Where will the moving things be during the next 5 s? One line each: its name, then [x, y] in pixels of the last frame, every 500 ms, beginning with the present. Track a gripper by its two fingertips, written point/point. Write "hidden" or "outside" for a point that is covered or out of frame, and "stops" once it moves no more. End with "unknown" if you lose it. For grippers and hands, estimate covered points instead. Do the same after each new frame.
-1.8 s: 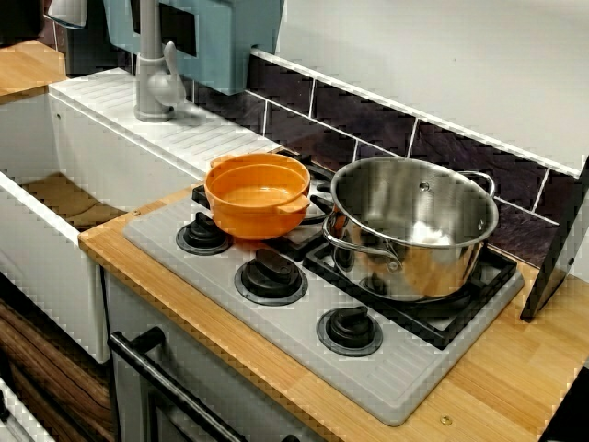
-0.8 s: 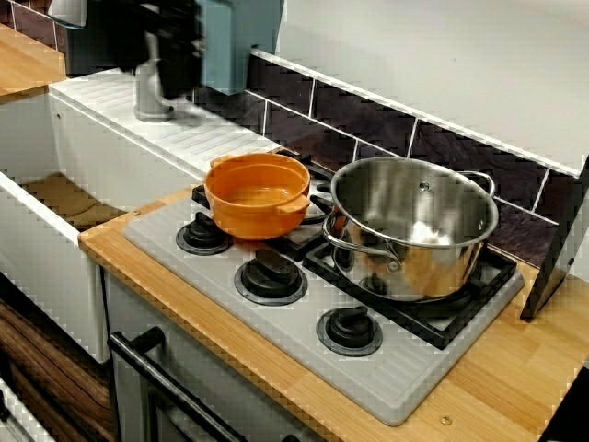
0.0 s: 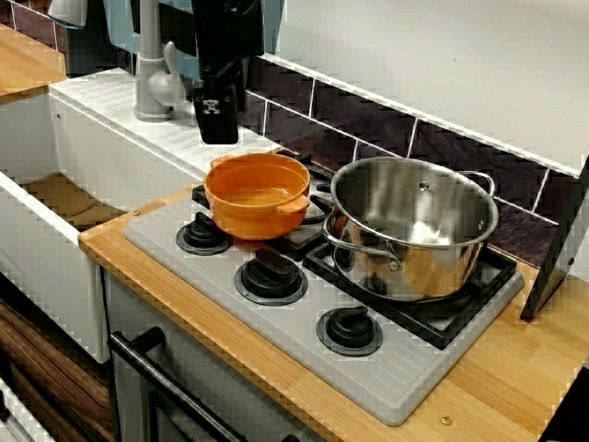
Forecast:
orange pot: [258, 196] [258, 196] [258, 196] [258, 196] [258, 196] [258, 196] [258, 196] [258, 196] [260, 202] [261, 201] [260, 169]
black robot gripper: [220, 142]/[226, 112] [217, 152]/[253, 126] [219, 165]/[256, 137] [223, 178]/[262, 149] [236, 191]/[276, 164] [253, 208]/[289, 180] [229, 204]/[264, 178] [219, 220]/[253, 195] [222, 248]/[254, 221] [228, 246]/[245, 231] [230, 195]/[242, 184]

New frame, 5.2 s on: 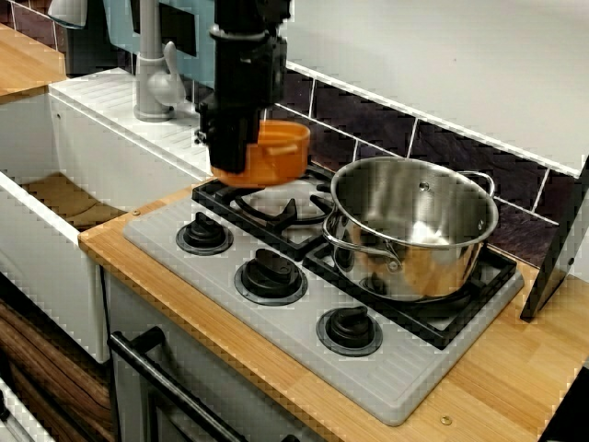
orange pot: [259, 154] [271, 144] [282, 135] [297, 139] [303, 153] [291, 162] stops
black robot gripper: [230, 171]/[242, 161] [245, 163]/[257, 153] [261, 154]/[271, 145] [280, 159]/[290, 150] [289, 171]/[299, 159] [277, 177]/[291, 158] [236, 173]/[255, 153] [198, 173]/[231, 157] [210, 162]/[256, 149] [214, 135]/[265, 122] [215, 127]/[261, 112]

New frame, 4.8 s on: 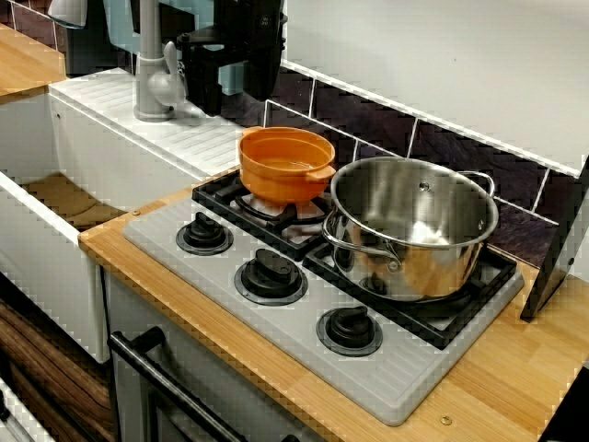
orange pot: [287, 165] [287, 165] [287, 165] [287, 165] [287, 165] [287, 165] [287, 165] [286, 164] [282, 162] [282, 136] [284, 103]
black robot gripper: [210, 114]/[260, 99] [224, 140]/[260, 128] [239, 142]/[250, 140] [236, 149]/[251, 145] [217, 149]/[259, 140] [223, 158]/[266, 148] [226, 178]/[268, 166] [237, 176]/[261, 168] [239, 170]/[254, 165] [237, 141]/[253, 137] [237, 108]/[254, 105]

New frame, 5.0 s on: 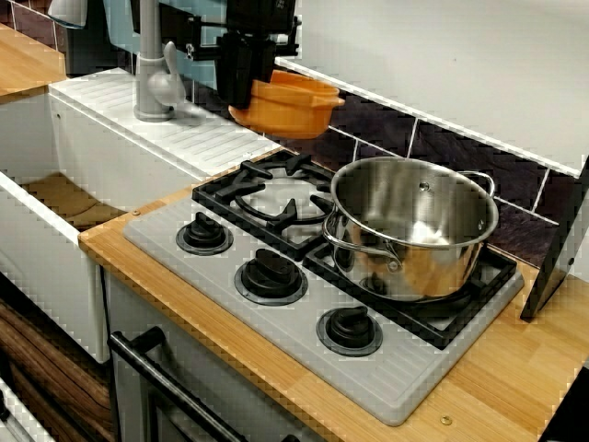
orange pot: [284, 103] [329, 110] [374, 117] [401, 121] [361, 116] [321, 111] [313, 79] [314, 41] [315, 4] [299, 15] [282, 48]
black robot gripper: [237, 108]/[254, 105] [282, 114]/[298, 111] [326, 120]/[343, 117] [354, 123]/[371, 121] [317, 119]/[333, 116] [279, 114]/[295, 111] [272, 85]/[288, 81] [273, 49]/[288, 44] [274, 13]/[289, 8] [267, 25]/[282, 20] [255, 54]/[269, 48]

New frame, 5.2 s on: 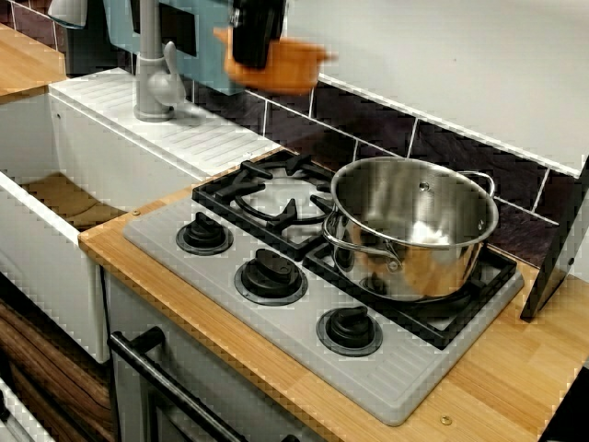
orange pot: [275, 63] [274, 97] [278, 103] [281, 111] [287, 120] [300, 138] [305, 147] [302, 161] stops
black robot gripper: [250, 67]/[264, 61] [241, 107]/[256, 101] [244, 116]/[259, 111] [248, 128]/[263, 122] [254, 136]/[269, 130] [268, 153]/[282, 147] [273, 161]/[288, 154] [269, 164]/[291, 155] [255, 161]/[284, 149] [247, 152]/[274, 140] [254, 148]/[271, 134]

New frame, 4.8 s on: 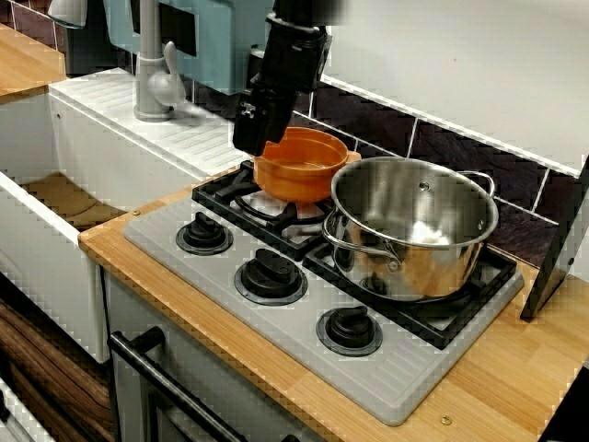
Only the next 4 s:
black robot gripper: [248, 154]/[272, 141] [261, 139]/[268, 124] [274, 123]/[264, 107] [263, 129]/[243, 115] [262, 121]/[234, 107] [263, 123]/[231, 108] [263, 125]/[229, 110] [266, 130]/[231, 113] [271, 136]/[237, 119]

